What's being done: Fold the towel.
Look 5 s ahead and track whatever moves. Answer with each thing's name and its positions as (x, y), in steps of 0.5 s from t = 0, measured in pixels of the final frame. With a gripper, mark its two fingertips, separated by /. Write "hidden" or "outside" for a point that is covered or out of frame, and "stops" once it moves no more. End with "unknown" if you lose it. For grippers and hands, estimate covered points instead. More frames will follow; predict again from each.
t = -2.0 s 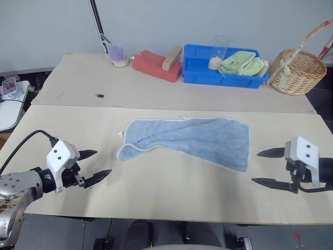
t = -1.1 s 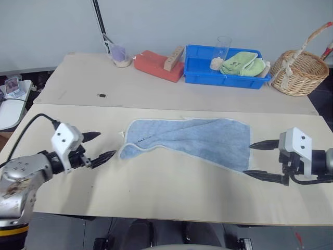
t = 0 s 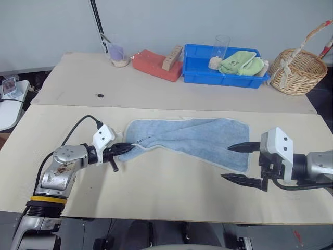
light blue towel: (189, 141) (187, 142) (185, 142) (182, 134) (188, 104) (184, 140) (180, 151) (178, 148) (178, 146) (172, 145) (173, 145)
left gripper: (133, 144)/(134, 146) (130, 151)/(131, 153) (126, 153)/(127, 156) (121, 130)/(122, 132) (123, 76)/(124, 78) (121, 135)/(122, 137) (117, 145)/(120, 149) (114, 129)/(121, 140) (118, 116)/(126, 135) (157, 135)/(157, 165) (159, 139)/(157, 169)
right gripper: (227, 148)/(221, 175) (235, 156)/(230, 174) (241, 163)/(239, 170) (256, 147)/(254, 149) (276, 96)/(275, 97) (264, 160)/(262, 162) (259, 167)/(255, 171) (261, 144)/(250, 154) (262, 130)/(246, 143) (252, 153)/(233, 157) (237, 152)/(234, 153)

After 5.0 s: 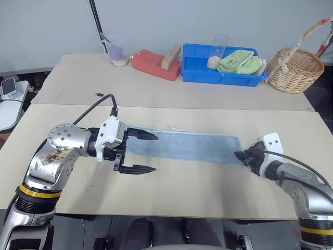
light blue towel: (173, 145) (198, 148) (185, 146) (181, 146) (182, 146) (182, 147) (186, 146) (201, 146) stops
left gripper: (159, 139)/(157, 169) (158, 133)/(159, 163) (159, 130)/(161, 160) (147, 127)/(156, 152) (114, 150)/(133, 152) (130, 148)/(146, 145) (140, 135)/(144, 135) (194, 139)/(196, 140) (211, 144)/(213, 145) (203, 138)/(204, 139) (194, 132)/(195, 133)
right gripper: (237, 152)/(234, 153) (266, 150)/(264, 151) (213, 141)/(211, 142) (206, 134)/(193, 144) (195, 136)/(187, 158) (194, 134)/(190, 159) (204, 133)/(199, 158) (237, 141)/(228, 164) (238, 142)/(228, 163) (223, 138)/(216, 151) (208, 134)/(204, 138)

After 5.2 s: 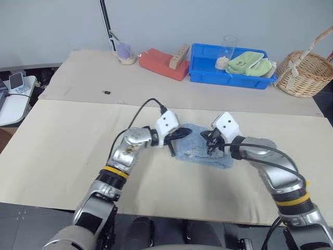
light blue towel: (203, 147) (201, 147) (200, 147) (199, 146) (200, 146) (200, 146) (205, 143) (219, 136) (233, 129) (238, 128) (239, 129)
left gripper: (191, 130)/(192, 131) (189, 137)/(190, 139) (187, 141)/(188, 143) (181, 139)/(182, 146) (167, 126)/(169, 152) (165, 132)/(166, 161) (162, 129)/(164, 158) (154, 122)/(159, 149) (145, 115)/(154, 140) (111, 125)/(123, 147) (91, 132)/(106, 153)
right gripper: (202, 132)/(200, 133) (208, 140)/(206, 141) (216, 144)/(213, 146) (224, 142)/(219, 147) (230, 129)/(214, 140) (219, 136)/(208, 142) (220, 138)/(213, 139) (246, 126)/(232, 128) (273, 115)/(251, 118) (266, 121)/(248, 136) (258, 130)/(245, 151)

